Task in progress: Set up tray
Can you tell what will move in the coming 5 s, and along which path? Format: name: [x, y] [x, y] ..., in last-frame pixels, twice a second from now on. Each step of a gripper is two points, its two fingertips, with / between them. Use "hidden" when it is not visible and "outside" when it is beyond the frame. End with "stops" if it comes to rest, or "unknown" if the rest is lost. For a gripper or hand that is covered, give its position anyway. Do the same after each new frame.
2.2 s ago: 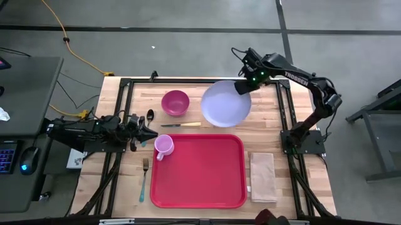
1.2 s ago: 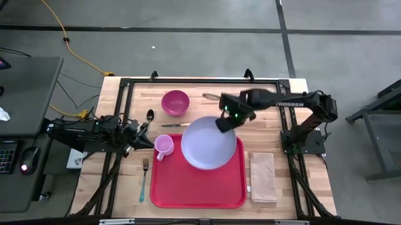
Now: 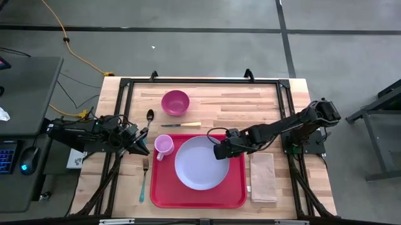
pale blue plate: [202, 163] [202, 165] [200, 164] [200, 168] [200, 168] [198, 169] stops
robot's right gripper: [225, 155]/[225, 155] [225, 157]/[225, 157] [223, 157]/[223, 157] [223, 161]/[223, 161] [223, 161]/[223, 161] [220, 161]/[221, 161] [218, 161]/[220, 160] [218, 162]/[219, 162] [217, 156]/[217, 156] [201, 124]/[201, 124] [198, 96]/[198, 96]

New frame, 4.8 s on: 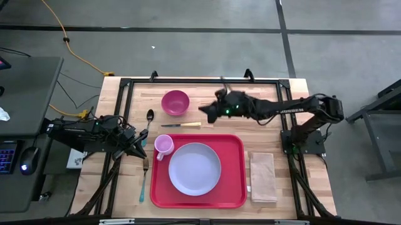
robot's right gripper: [199, 106]/[199, 106] [196, 90]/[197, 89] [184, 95]/[187, 92] [187, 99]/[190, 96] [188, 98]/[191, 96] [187, 98]/[190, 95] [186, 101]/[189, 99] [187, 100]/[187, 100] [187, 100]/[187, 100] [187, 94]/[187, 94] [188, 90]/[188, 90]

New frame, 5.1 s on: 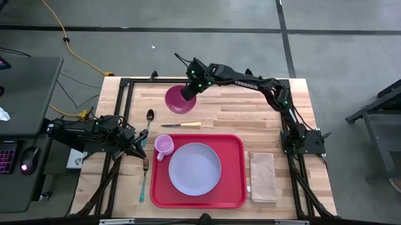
magenta bowl: [180, 99] [184, 108] [187, 116] [190, 125] [194, 135] [198, 144] [198, 152] [197, 158] [197, 162] [196, 166] [195, 166]
robot's right gripper: [189, 91]/[189, 91] [188, 100]/[188, 100] [196, 106]/[196, 106] [201, 114]/[201, 114] [206, 125]/[206, 125] [211, 132]/[211, 132] [209, 141]/[209, 141] [207, 150]/[207, 150] [206, 151]/[206, 151] [204, 156]/[204, 156] [204, 154]/[204, 154]

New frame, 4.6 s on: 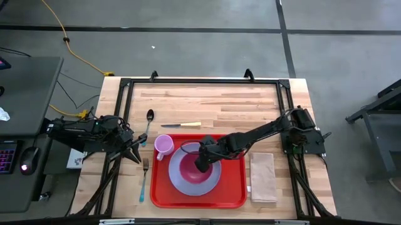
robot's right gripper: [204, 156]/[204, 156] [203, 153]/[203, 153] [201, 154]/[201, 154] [200, 155]/[200, 155] [199, 156]/[200, 155] [198, 154]/[199, 152] [204, 149]/[205, 148] [236, 151]/[237, 149] [252, 165]/[253, 164] [253, 168]/[257, 166] [247, 164]/[254, 162]

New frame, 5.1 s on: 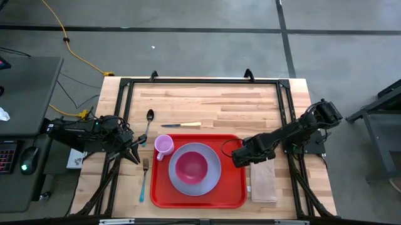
folded beige napkin: [263, 178] [263, 178] [263, 179] [263, 179] [262, 178] [258, 175] [254, 172] [248, 169] [245, 168] [243, 167] [240, 165]
robot's right gripper: [247, 163]/[254, 161] [249, 163]/[255, 162] [251, 163]/[255, 163] [253, 162]/[254, 161] [253, 162]/[253, 162] [250, 158]/[250, 158] [243, 157]/[243, 157] [235, 156]/[235, 156] [228, 157]/[228, 157] [223, 150]/[223, 150] [222, 148]/[222, 148]

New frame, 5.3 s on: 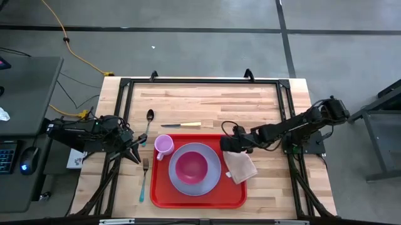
robot's right gripper: [224, 149]/[224, 149] [229, 145]/[229, 145] [224, 152]/[224, 152] [222, 152]/[222, 152] [220, 148]/[223, 148] [219, 149]/[223, 149] [233, 158]/[235, 157] [235, 168]/[238, 167] [234, 176]/[236, 174] [232, 181]/[234, 179] [227, 181]/[230, 180]

